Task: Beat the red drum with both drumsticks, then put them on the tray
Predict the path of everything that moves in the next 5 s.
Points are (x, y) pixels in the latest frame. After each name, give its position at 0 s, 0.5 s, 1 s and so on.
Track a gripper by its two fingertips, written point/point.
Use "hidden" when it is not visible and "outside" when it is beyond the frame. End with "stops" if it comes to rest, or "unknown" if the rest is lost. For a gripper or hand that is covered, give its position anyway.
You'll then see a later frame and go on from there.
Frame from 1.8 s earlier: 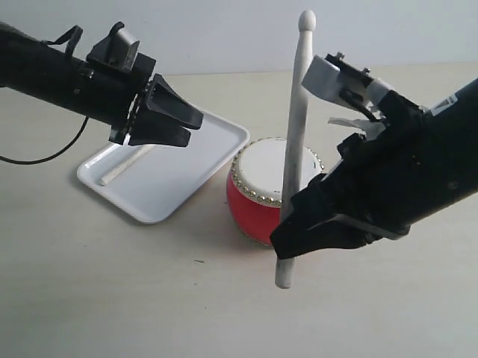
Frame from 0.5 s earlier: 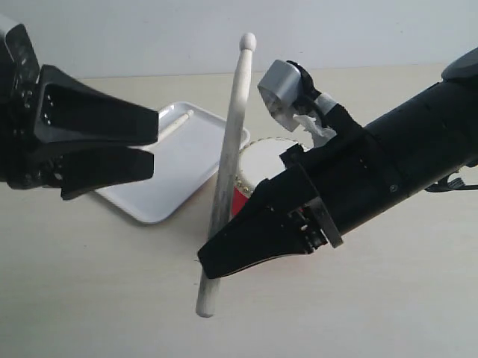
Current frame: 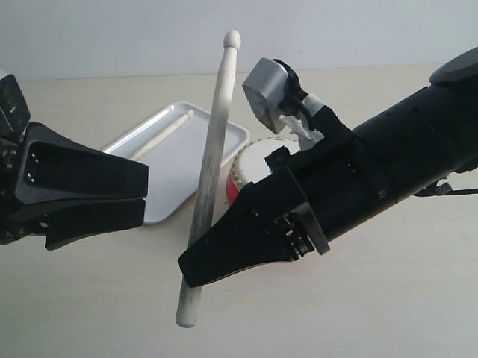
white wooden drumstick: (208, 181) (187, 207) (162, 206) (160, 204) (159, 204) (158, 206) (158, 209) (132, 182) (97, 143) (84, 146) (83, 144)
robot's left gripper: (150, 214)/(157, 187) (145, 211)/(151, 184) (169, 246)/(175, 228) (172, 237)/(177, 219) (171, 224)/(177, 217) (174, 234)/(185, 224) (183, 232)/(186, 228) (183, 230)/(186, 226) (112, 159)/(122, 159) (77, 175)/(88, 178) (76, 161)/(87, 165)
robot's right gripper: (181, 280)/(190, 280) (163, 314)/(173, 311) (128, 319)/(139, 316) (124, 314)/(135, 311) (126, 318)/(137, 314) (125, 317)/(136, 313) (126, 313)/(137, 310) (111, 316)/(146, 307) (135, 322)/(181, 305) (231, 167)/(282, 148) (325, 109)/(380, 94)

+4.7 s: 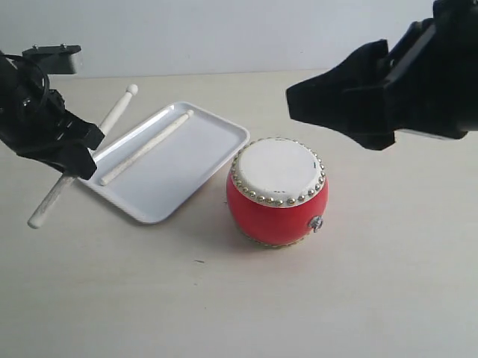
white wooden drumstick: (83, 157) (100, 138) (151, 138) (169, 149) (173, 155) (178, 162) (179, 166) stops
robot's left gripper: (82, 171)/(93, 174) (89, 140)/(100, 143) (147, 153)/(156, 157) (165, 163)/(174, 168) (155, 166)/(184, 180) (151, 128)/(181, 141) (173, 106)/(173, 106) (154, 117)/(155, 117) (119, 116)/(119, 116) (103, 89)/(103, 89) (102, 93)/(103, 93)
robot's right gripper: (289, 106)/(341, 91) (341, 135)/(395, 116) (357, 174)/(410, 152) (369, 196)/(423, 176) (361, 182)/(416, 164) (352, 164)/(407, 147) (350, 149)/(398, 135) (386, 115)/(387, 115) (388, 88)/(388, 88) (409, 57)/(410, 57) (408, 68)/(408, 68)

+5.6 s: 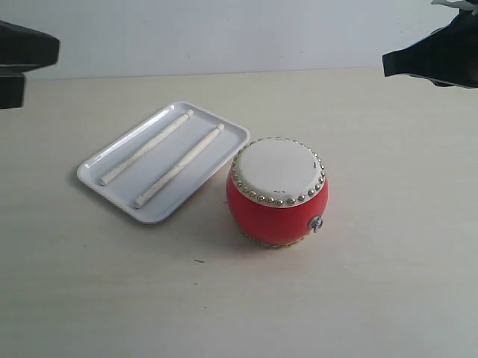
robot's left gripper: (56, 48)/(56, 48) outside outside outside outside outside stops
robot's right gripper: (408, 68)/(408, 68) (408, 68)/(408, 68) (408, 68)/(408, 68) (408, 68)/(408, 68) (408, 69)/(408, 69) (408, 69)/(408, 69) (408, 68)/(408, 68) (450, 5)/(450, 5) outside outside outside

